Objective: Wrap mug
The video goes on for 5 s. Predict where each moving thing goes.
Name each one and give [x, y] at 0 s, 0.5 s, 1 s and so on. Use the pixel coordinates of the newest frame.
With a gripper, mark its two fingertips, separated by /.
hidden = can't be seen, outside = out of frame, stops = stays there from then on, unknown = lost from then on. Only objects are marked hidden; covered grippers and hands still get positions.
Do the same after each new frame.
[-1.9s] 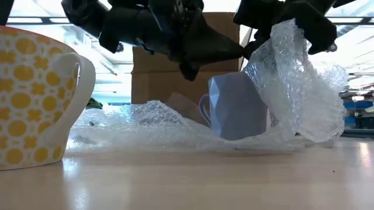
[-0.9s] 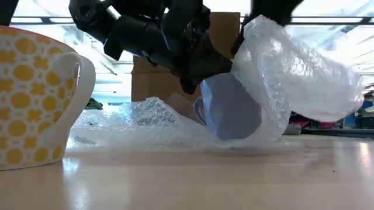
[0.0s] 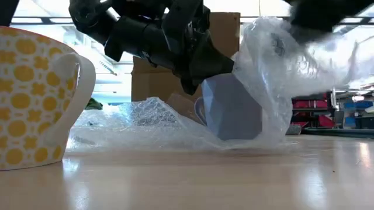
clear bubble wrap sheet: [229, 104] [229, 104] [226, 105] [220, 107] [213, 107] [213, 108] [213, 107] [214, 107] [213, 107] [213, 108] [211, 109]
left gripper: [241, 71]/[238, 68] [239, 73]/[237, 70] [239, 73]/[236, 70] [238, 72]/[236, 69] [239, 71]/[236, 68] [239, 70]/[237, 67] [238, 73]/[236, 70] [235, 72]/[233, 69] [226, 58]/[224, 55] [217, 44]/[215, 40] [211, 43]/[210, 39]
right gripper: [289, 48]/[298, 51] [266, 46]/[273, 48] [298, 65]/[306, 69] [299, 72]/[307, 76] [263, 64]/[270, 67] [270, 73]/[277, 75] [289, 70]/[296, 73] [303, 66]/[309, 70] [283, 71]/[290, 73] [264, 75]/[270, 77] [248, 77]/[254, 79]

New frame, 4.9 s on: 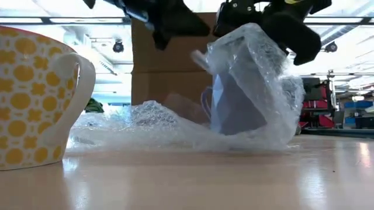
clear bubble wrap sheet: [213, 109] [204, 110] stops
left gripper: [209, 33]/[209, 29] [217, 76]/[215, 72] [216, 76]/[214, 73] [215, 76]/[213, 73] [215, 76]/[213, 72] [215, 75]/[214, 71] [215, 74]/[215, 70] [214, 74]/[215, 69] [207, 71]/[209, 66] [195, 54]/[198, 50] [211, 71]/[212, 67]
right gripper: [248, 79]/[254, 80] [242, 65]/[250, 68] [238, 54]/[245, 56] [241, 54]/[248, 56] [244, 44]/[251, 47] [246, 56]/[253, 59] [248, 68]/[255, 70] [247, 74]/[254, 76] [237, 63]/[244, 66] [241, 83]/[248, 86] [235, 65]/[242, 67]

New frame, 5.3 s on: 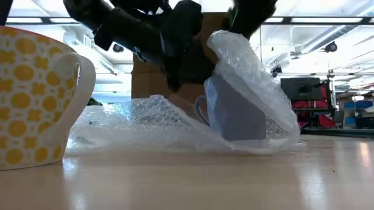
left gripper: [217, 77]/[218, 72] [221, 76]/[221, 72] [233, 50]/[231, 46] [234, 56]/[233, 52] [236, 62]/[235, 58] [237, 60]/[236, 56] [238, 58]/[236, 54] [239, 55]/[237, 52] [238, 54]/[236, 50] stops
right gripper: [230, 47]/[237, 49] [241, 86]/[248, 88] [241, 81]/[248, 83] [241, 80]/[248, 82] [241, 79]/[248, 81] [240, 79]/[247, 81] [240, 79]/[247, 80] [240, 78]/[247, 80] [238, 76]/[245, 78] [236, 76]/[243, 78] [235, 75]/[242, 77]

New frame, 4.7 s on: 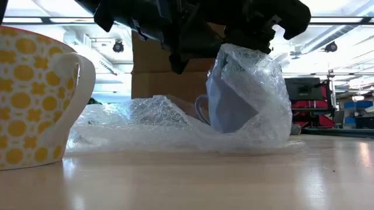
clear bubble wrap sheet: [202, 113] [202, 113] [202, 113] [201, 112] [202, 112] [202, 112] [201, 113] [198, 116] stops
left gripper: [237, 53]/[236, 50] [234, 52]/[233, 48] [236, 61]/[234, 57] [219, 76]/[218, 72] [220, 75]/[219, 71] [221, 75]/[220, 71] [222, 73]/[221, 69] [225, 69]/[224, 65] [230, 73]/[230, 69] stops
right gripper: [236, 76]/[243, 78] [234, 74]/[241, 76] [237, 76]/[244, 78] [237, 60]/[244, 62] [230, 48]/[235, 50] [231, 33]/[235, 35] [257, 26]/[262, 27] [245, 77]/[251, 78] [243, 86]/[249, 88] [243, 69]/[249, 71] [247, 83]/[253, 85]

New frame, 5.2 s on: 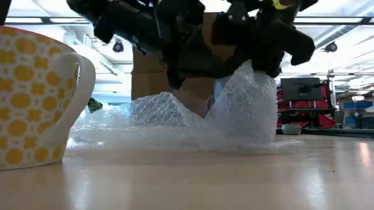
lavender faceted mug: [240, 107] [248, 107] [256, 107] [263, 107] stops
clear bubble wrap sheet: [196, 117] [200, 117] [204, 117] [207, 117] [207, 117] [207, 117] [201, 112] [195, 107] [193, 106] [195, 110] [188, 102]
left gripper: [228, 74]/[228, 70] [217, 70]/[219, 66] [207, 67]/[210, 62] [194, 67]/[198, 62] [170, 85]/[176, 78] [146, 103]/[155, 94] [150, 108]/[164, 82] [161, 105]/[174, 78] [168, 99]/[175, 90] [170, 98]/[175, 94] [177, 75]/[181, 71]
right gripper: [247, 93]/[253, 95] [239, 91]/[244, 93] [230, 89]/[235, 91] [224, 87]/[228, 89] [223, 87]/[227, 90] [222, 88]/[227, 90] [225, 86]/[229, 89] [227, 85]/[231, 88] [225, 86]/[230, 89] [221, 88]/[227, 90] [222, 82]/[227, 84]

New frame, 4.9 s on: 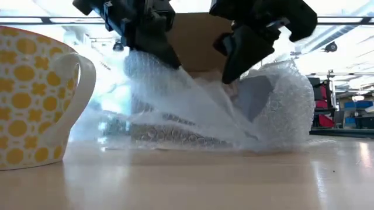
clear bubble wrap sheet: [188, 101] [189, 106] [201, 103] [202, 105] [202, 107] [202, 106] [203, 107] [204, 104] [205, 103] [205, 103] [206, 106]
left gripper: [176, 71]/[180, 67] [181, 91]/[186, 87] [219, 48]/[223, 44] [241, 64]/[245, 59] [254, 74]/[258, 69] [253, 75]/[257, 70] [255, 73]/[259, 66] [239, 56]/[248, 44] [221, 68]/[229, 60] [243, 62]/[246, 57] [259, 60]/[260, 55]
right gripper: [222, 82]/[227, 84] [223, 82]/[227, 84] [266, 45]/[271, 47] [264, 62]/[269, 64] [250, 63]/[255, 65] [245, 65]/[250, 67] [268, 90]/[273, 92] [268, 90]/[274, 92] [269, 90]/[275, 93] [270, 90]/[275, 93] [262, 78]/[268, 80]

